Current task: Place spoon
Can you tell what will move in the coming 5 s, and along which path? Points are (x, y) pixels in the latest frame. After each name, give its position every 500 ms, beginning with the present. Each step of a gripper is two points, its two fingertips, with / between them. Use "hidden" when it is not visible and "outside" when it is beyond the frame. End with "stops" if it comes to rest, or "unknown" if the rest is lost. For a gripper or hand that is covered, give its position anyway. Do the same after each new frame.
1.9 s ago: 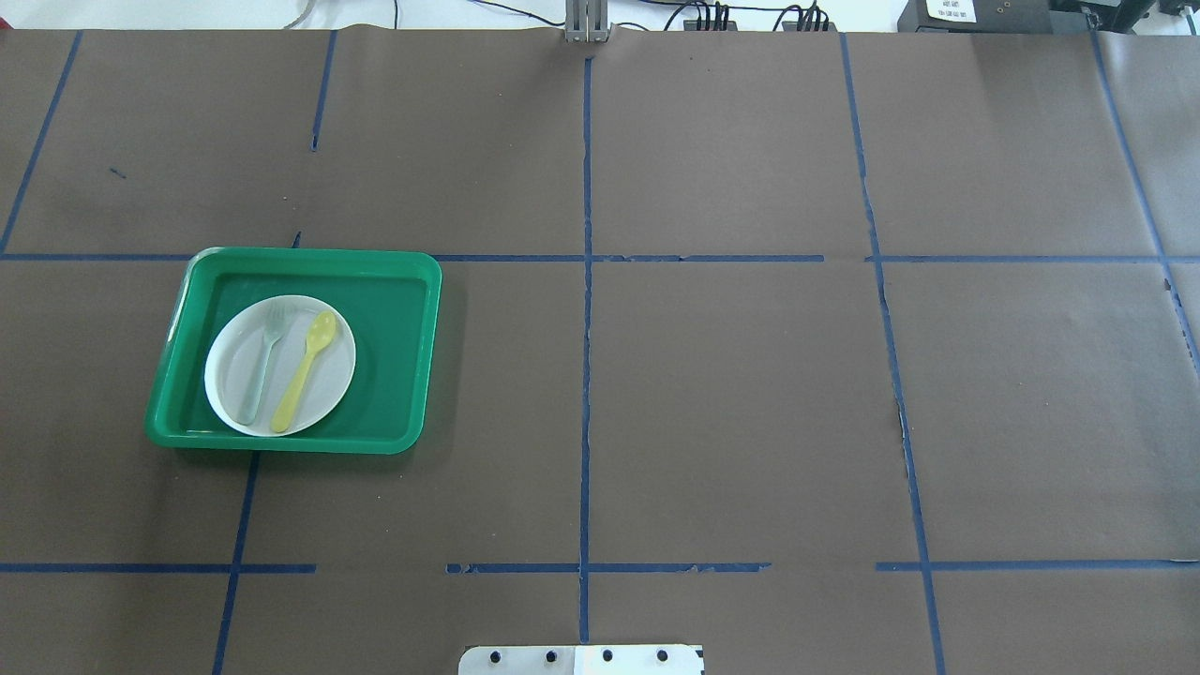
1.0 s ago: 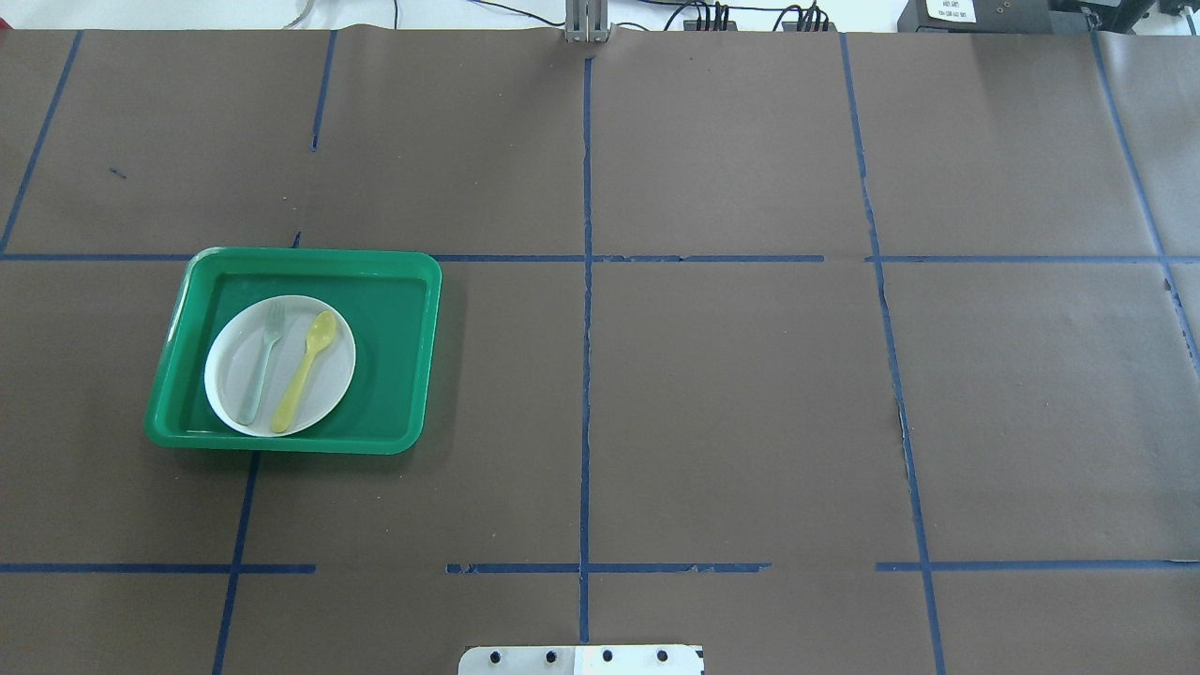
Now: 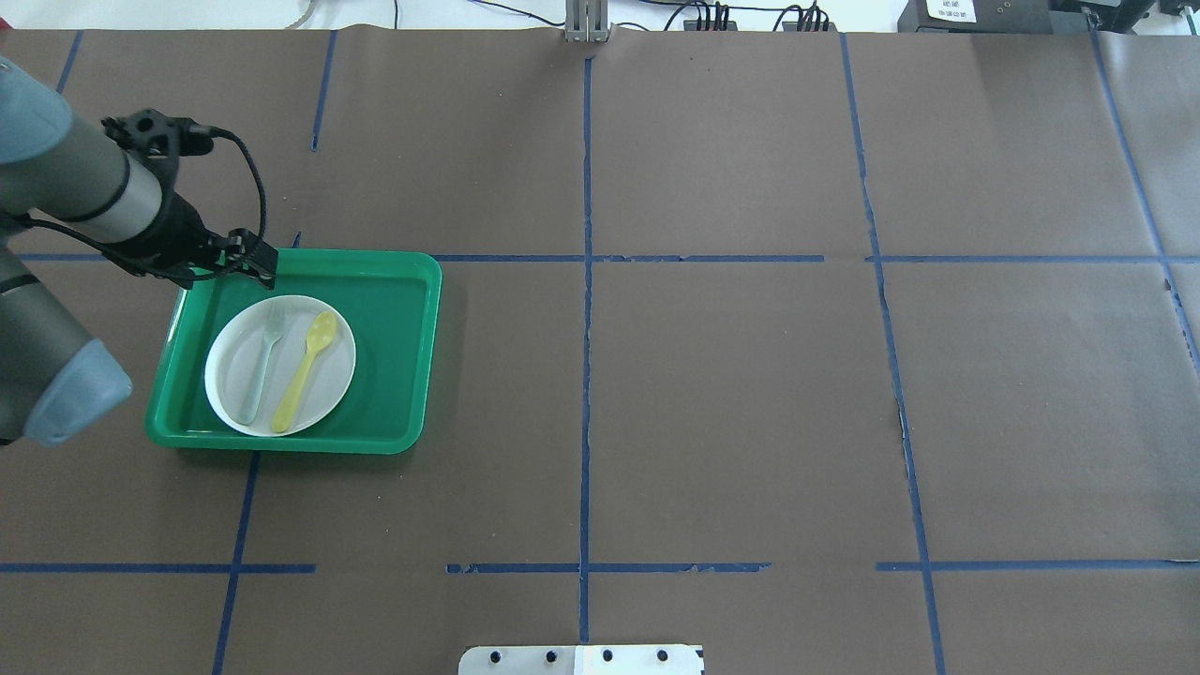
yellow plastic spoon: (306, 369) (306, 369) (306, 369) (306, 369) (306, 369) (306, 369) (302, 369) (292, 365) (304, 362) (337, 359) (369, 355)
robot's left gripper: (189, 279)/(264, 282) (248, 323)/(317, 324) (269, 351)/(327, 352) (272, 357)/(322, 358) (273, 359)/(322, 360) (283, 363)/(324, 364) (300, 366)/(315, 366) (295, 367)/(305, 367) (273, 345)/(285, 345) (318, 327)/(331, 326) (368, 346)/(379, 345)

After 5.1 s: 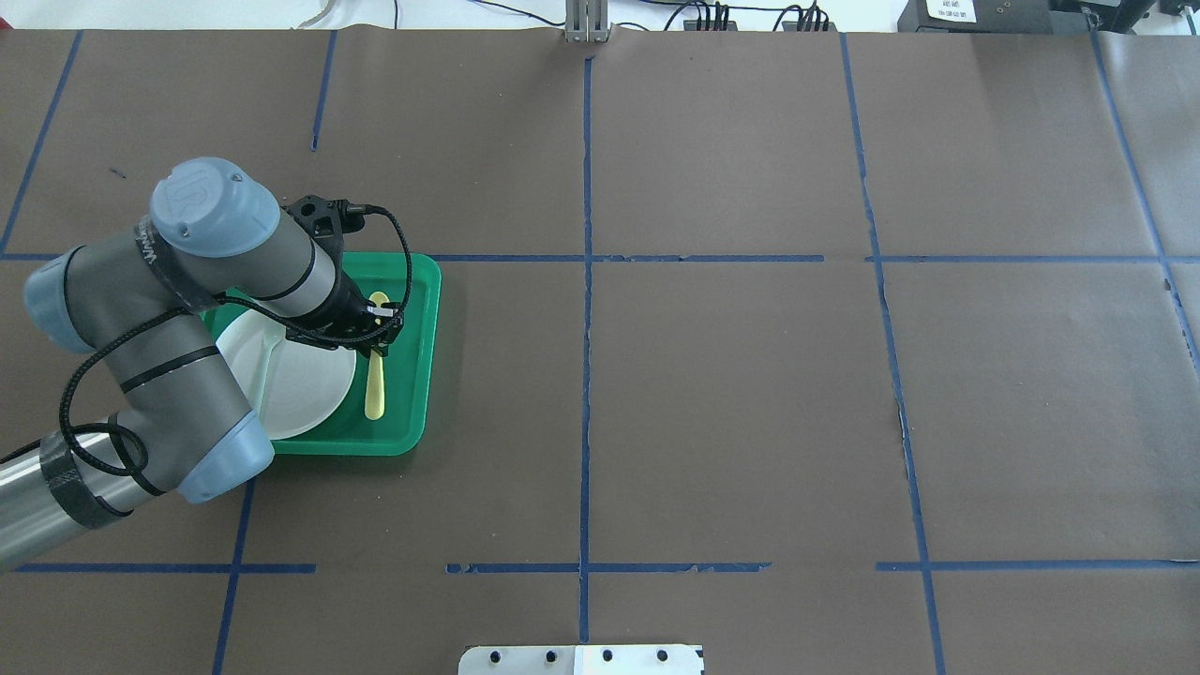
robot's left gripper: (371, 352)/(382, 351) (377, 370)/(388, 369) (376, 374)/(391, 373) (359, 367)/(412, 364) (319, 322)/(393, 315) (174, 179)/(263, 177) outside/(41, 116) outside outside outside outside

